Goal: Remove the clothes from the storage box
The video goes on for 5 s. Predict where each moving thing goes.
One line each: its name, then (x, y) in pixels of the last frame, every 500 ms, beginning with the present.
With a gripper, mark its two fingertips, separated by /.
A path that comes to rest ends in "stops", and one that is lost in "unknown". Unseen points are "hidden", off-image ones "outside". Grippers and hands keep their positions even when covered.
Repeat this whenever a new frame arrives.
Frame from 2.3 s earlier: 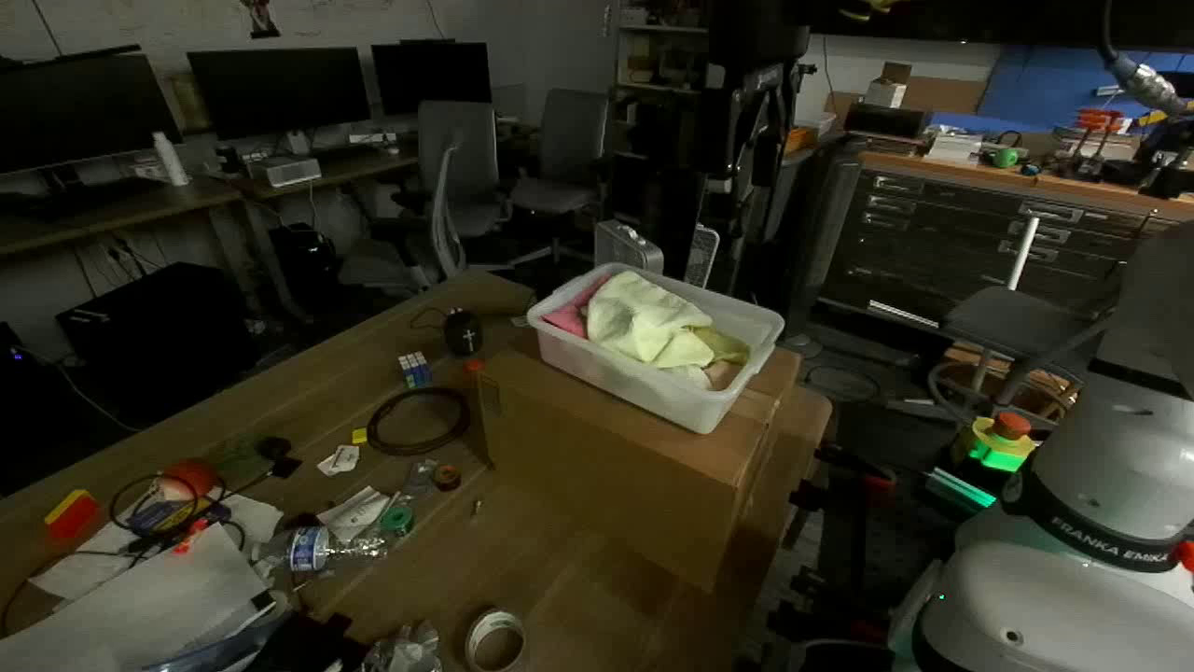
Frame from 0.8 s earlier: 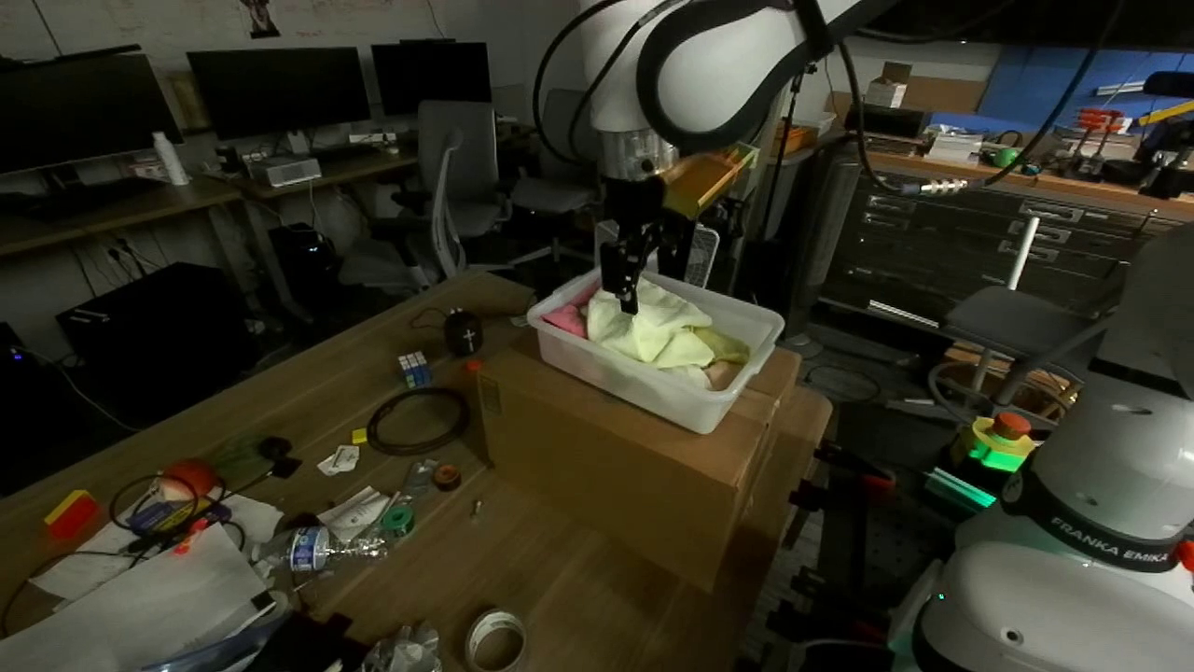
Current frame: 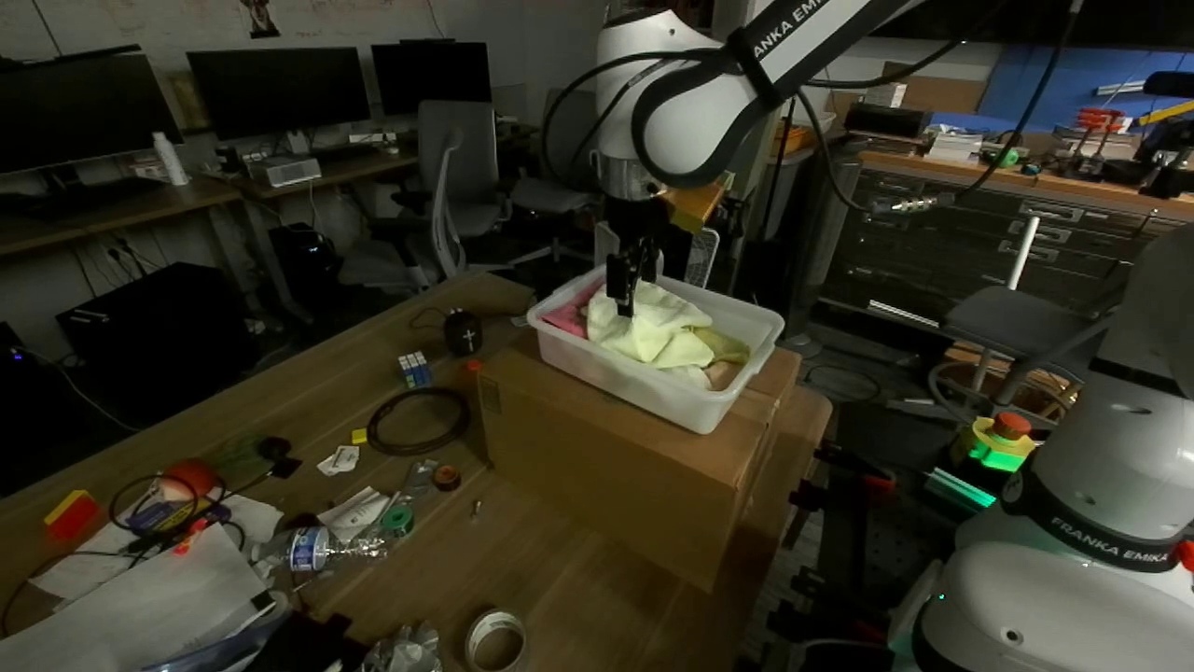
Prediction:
pale green towel: (645, 321) (645, 324) (645, 325) (645, 327) (645, 326) (643, 314) (647, 254) (665, 203) (619, 231) (567, 405) (520, 578)
gripper: (647, 280)/(626, 312) (647, 298)/(629, 331) (647, 314)/(629, 346) (643, 324)/(631, 343) (634, 331)/(633, 334) (631, 308)/(629, 310) (652, 210)/(649, 212) (670, 146)/(667, 147) (617, 170)/(613, 172) (514, 231)/(510, 233) (508, 273)/(485, 296)

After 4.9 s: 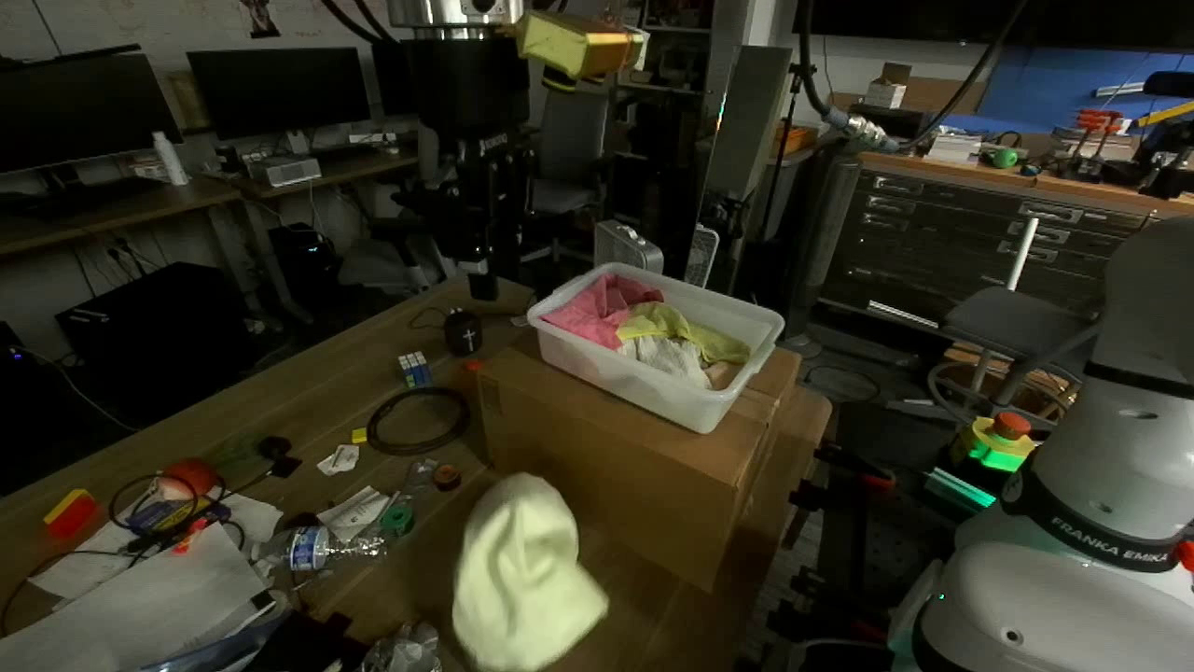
pale green towel: (522, 575) (503, 596) stops
gripper: (507, 271)/(486, 291) (551, 240)/(515, 280) (600, 240)/(570, 272) (599, 253)/(580, 283) (600, 270)/(584, 299) (610, 286)/(594, 314) (609, 297)/(591, 323) (610, 309)/(592, 335) (606, 316)/(593, 335) (597, 326)/(595, 329) (594, 310)/(592, 312)

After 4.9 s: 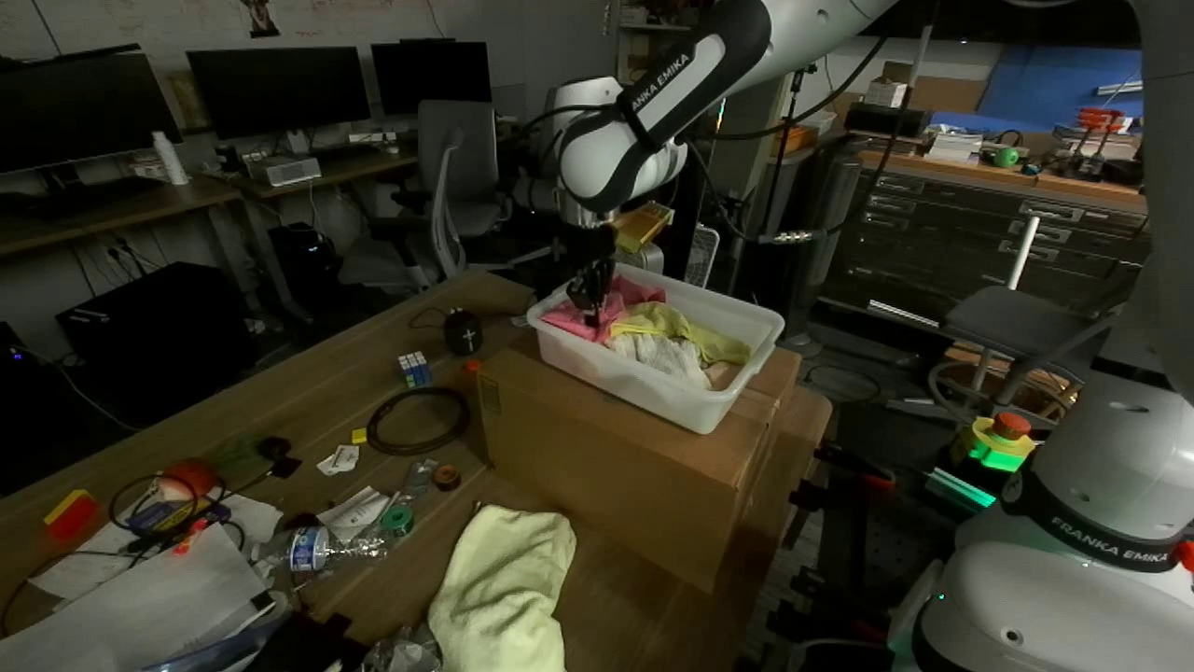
pink shirt: (603, 310) (603, 284) (603, 259) (578, 247) (540, 271) (503, 327) (460, 411) (480, 563) (487, 614) stops
yellow cloth: (679, 334) (666, 332) (653, 329) stops
gripper: (595, 321)/(594, 323) (594, 259)/(591, 261) (595, 180)/(592, 181) (575, 141)/(571, 140) (543, 142)/(538, 141) (479, 182)/(474, 184) (435, 218)/(428, 222) (461, 198)/(423, 225) (542, 212)/(495, 248) (600, 277)/(561, 309) (625, 299)/(585, 325)

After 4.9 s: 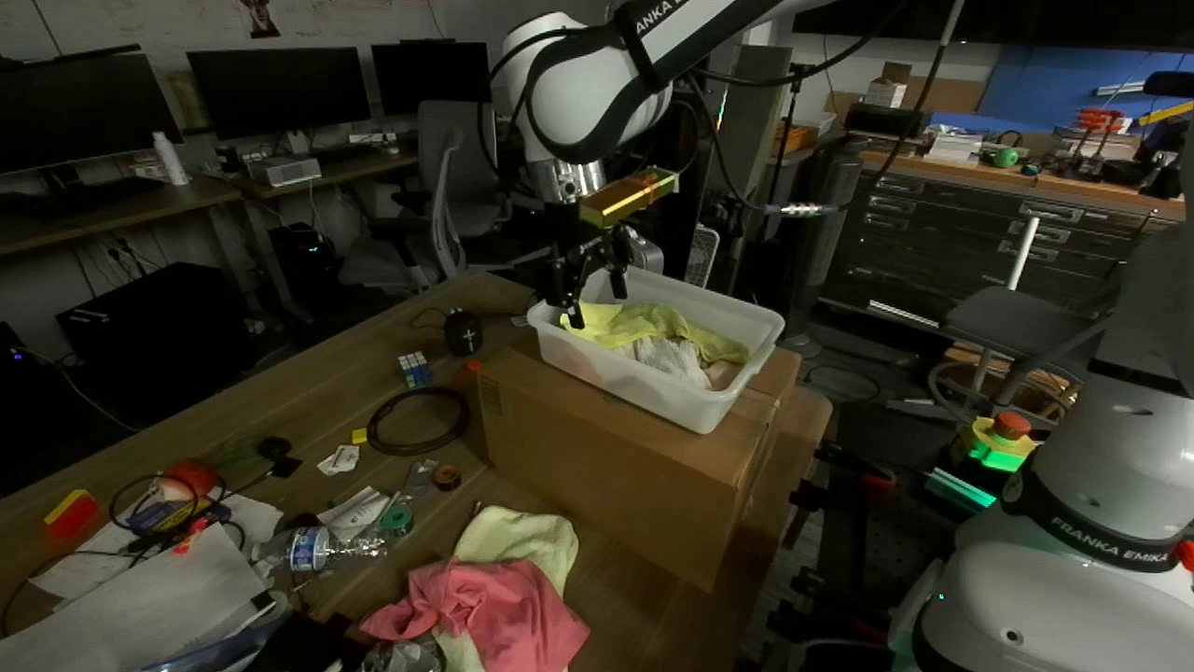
yellow cloth: (651, 329) (651, 329) (651, 329) (651, 329) (651, 329) (651, 329) (651, 332) (649, 332) (647, 327) (639, 294) (624, 235)
white towel: (666, 360) (666, 360) (666, 360) (666, 360) (666, 360) (666, 360) (666, 360) (666, 358) (662, 351) (643, 320) (614, 279)
peach garment: (675, 366) (675, 366) (675, 366) (675, 366) (675, 366) (675, 366) (675, 366) (675, 366) (668, 360) (643, 340) (623, 311)
gripper: (619, 297)/(580, 324) (632, 309)/(594, 331) (633, 321)/(601, 345) (637, 315)/(607, 338) (642, 293)/(613, 317) (639, 302)/(612, 328) (643, 324)/(618, 351) (638, 334)/(626, 347) (632, 324)/(628, 328) (632, 271)/(627, 273) (624, 213)/(618, 213)

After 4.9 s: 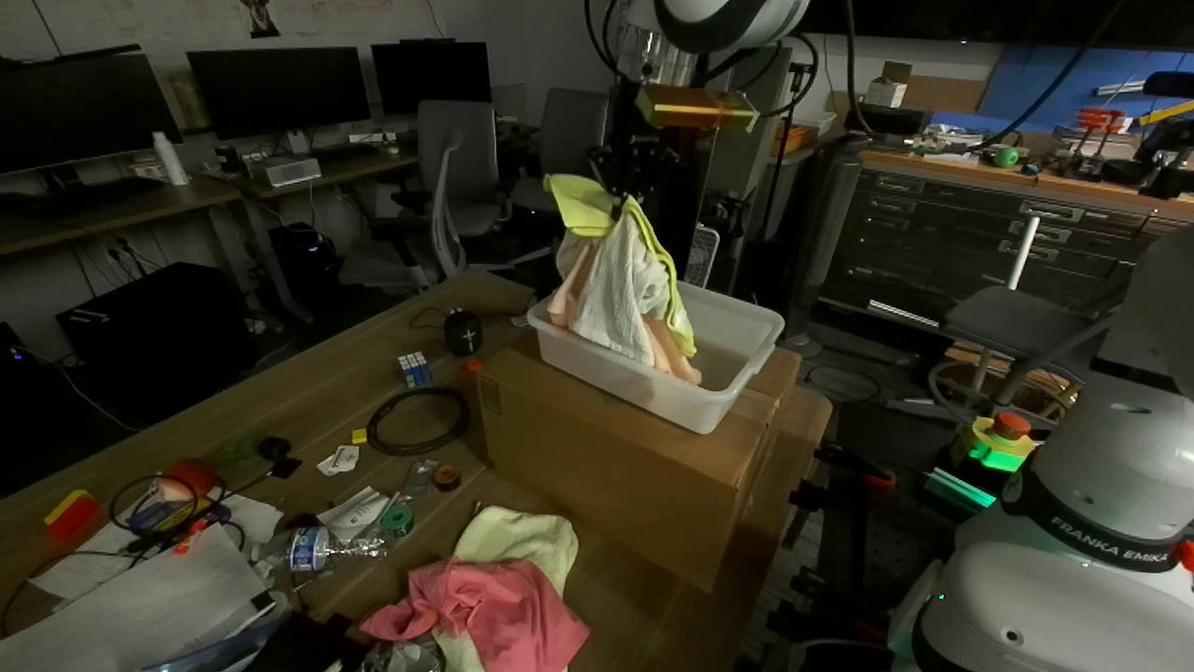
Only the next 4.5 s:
yellow cloth: (625, 243) (618, 183) (610, 124) (607, 85) (578, 85) (567, 263) (564, 502) (563, 566) stops
white towel: (616, 286) (602, 238) (588, 190) (572, 154) (540, 168) (535, 340) (543, 564) (545, 623) stops
peach garment: (625, 315) (610, 285) (595, 255) (580, 235) (543, 250) (524, 391) (514, 575) (511, 623) stops
gripper: (625, 219)/(619, 219) (618, 175)/(611, 174) (615, 96)/(607, 94) (603, 32)/(594, 28) (560, 19)/(551, 16) (501, 47)/(491, 45) (519, 70)/(474, 77) (591, 92)/(534, 115) (680, 172)/(642, 205) (714, 226)/(677, 254)

